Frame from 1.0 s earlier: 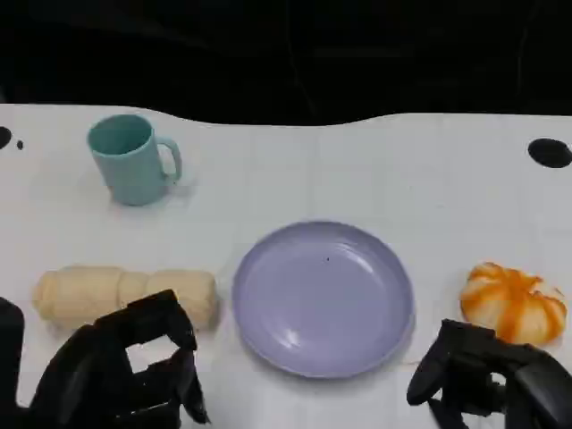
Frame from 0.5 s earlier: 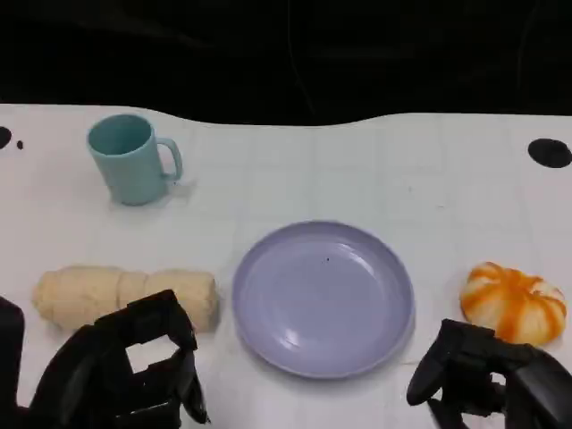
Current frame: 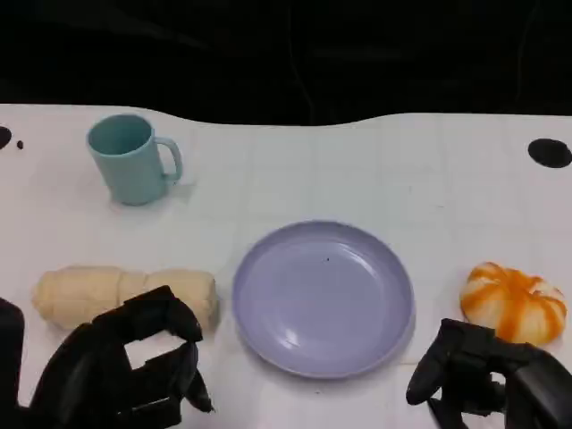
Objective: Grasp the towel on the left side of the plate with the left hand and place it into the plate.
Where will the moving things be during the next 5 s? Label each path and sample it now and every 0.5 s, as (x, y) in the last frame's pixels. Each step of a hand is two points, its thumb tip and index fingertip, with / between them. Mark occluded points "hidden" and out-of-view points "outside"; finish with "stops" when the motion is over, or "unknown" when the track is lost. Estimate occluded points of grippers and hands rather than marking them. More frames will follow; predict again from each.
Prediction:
rolled beige towel: (126, 298) (126, 298) (126, 298) (125, 298) (125, 298) (126, 291) (151, 263) (229, 251) (292, 265) (310, 275) (320, 281)
left black robot hand: (192, 346)/(199, 339) (206, 332)/(203, 256) (187, 353)/(173, 227) (170, 342)/(166, 245) (152, 331)/(159, 263) (140, 317)/(153, 271) (160, 292)/(165, 240) (234, 280)/(247, 227) (296, 292)/(315, 235) (314, 304)/(343, 223) (316, 311)/(347, 220)

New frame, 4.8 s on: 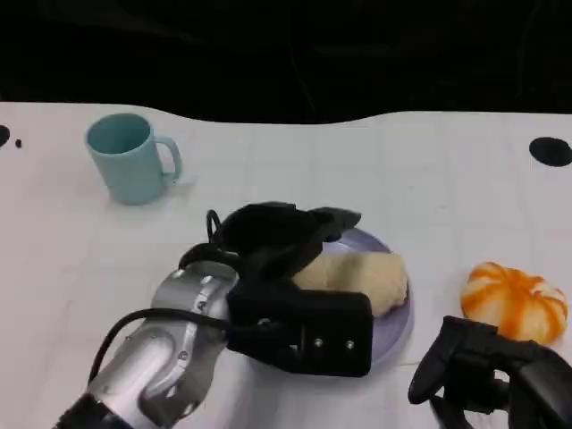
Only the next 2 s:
left black robot hand: (325, 312)/(359, 216) (302, 310)/(329, 225) (247, 325)/(270, 311) (194, 342)/(216, 399) (183, 348)/(209, 410)

